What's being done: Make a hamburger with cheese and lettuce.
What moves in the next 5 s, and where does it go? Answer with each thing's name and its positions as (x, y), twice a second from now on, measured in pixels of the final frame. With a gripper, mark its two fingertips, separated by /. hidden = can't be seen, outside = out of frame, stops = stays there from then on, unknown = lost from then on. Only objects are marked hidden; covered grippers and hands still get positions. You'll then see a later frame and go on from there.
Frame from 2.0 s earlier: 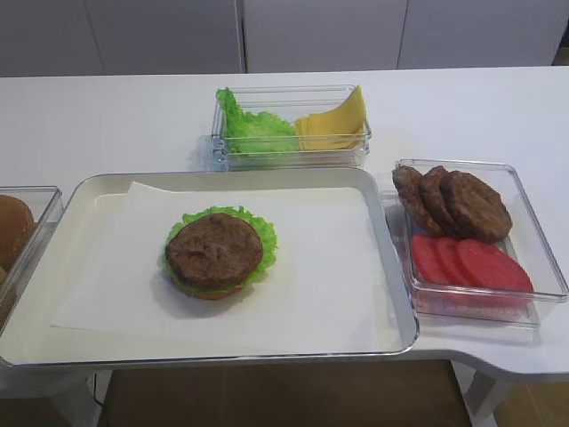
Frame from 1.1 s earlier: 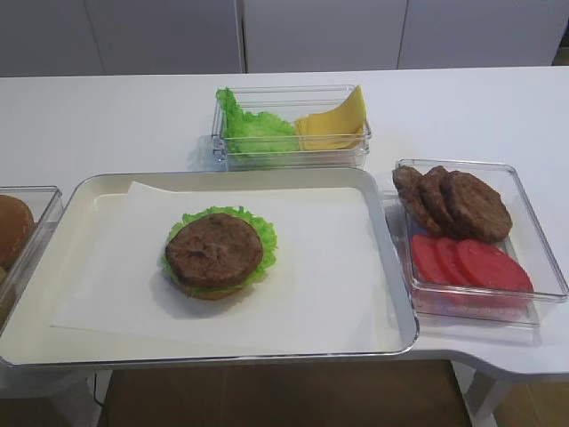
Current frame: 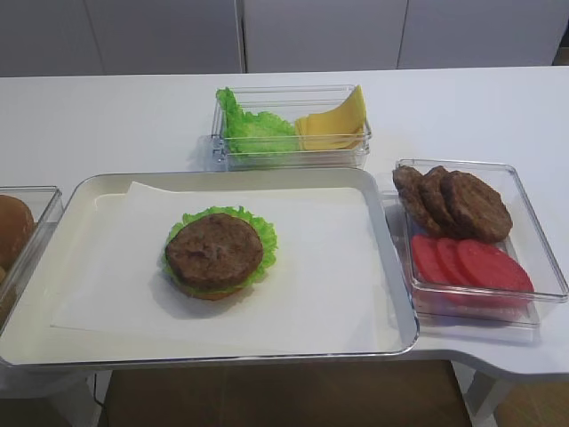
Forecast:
robot's right gripper: outside outside (465, 69)/(494, 78) (399, 54)/(420, 64) (352, 78)/(369, 86) (346, 87)/(363, 94) (347, 90)/(357, 94) stops

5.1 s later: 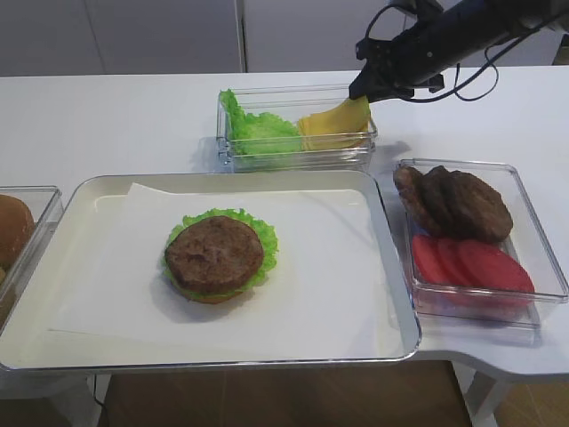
yellow cheese slice: (340, 122) (341, 122) (341, 121) (342, 120) (342, 119) (344, 117) (352, 99) (366, 61) (380, 24) (339, 27) (292, 60)
robot's right gripper: (348, 94)/(358, 98) (351, 96)/(362, 100) (352, 92)/(363, 95) (354, 92)/(360, 94) (357, 93)/(357, 93) (357, 90)/(357, 91) (352, 72)/(353, 72) (355, 20)/(356, 20) outside outside outside

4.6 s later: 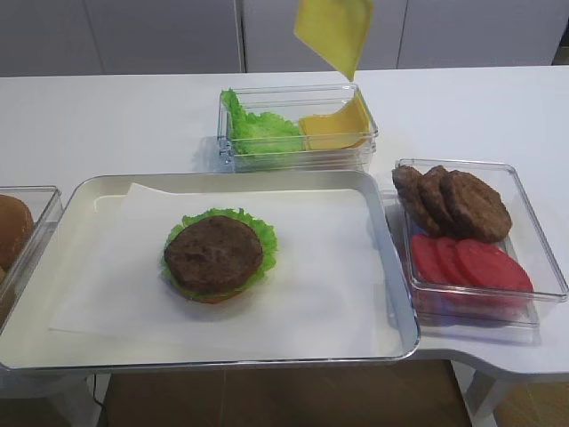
yellow cheese slice: (333, 28) (287, 64) (240, 100) (216, 147) (207, 201) (191, 222) (178, 242) (186, 248) (201, 250) (204, 252) (207, 253)
robot's right gripper: outside outside (205, 36)/(206, 36) (166, 78)/(167, 78) (172, 146)/(173, 146) (154, 170)/(156, 169) (144, 196)/(145, 196) (158, 205)/(159, 204) (179, 196)/(180, 196) (185, 194)/(186, 194) (196, 209)/(197, 208)

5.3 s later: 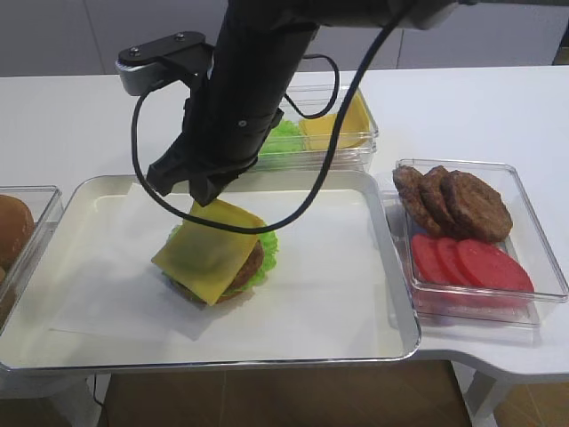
robot's right gripper: (198, 202)/(199, 201) (198, 202)/(199, 201) (201, 200)/(201, 199) (203, 206)/(203, 206) (201, 208)/(208, 202) (202, 213)/(228, 192) (273, 174)/(301, 159) (429, 95)/(463, 90) (528, 118)/outside outside outside

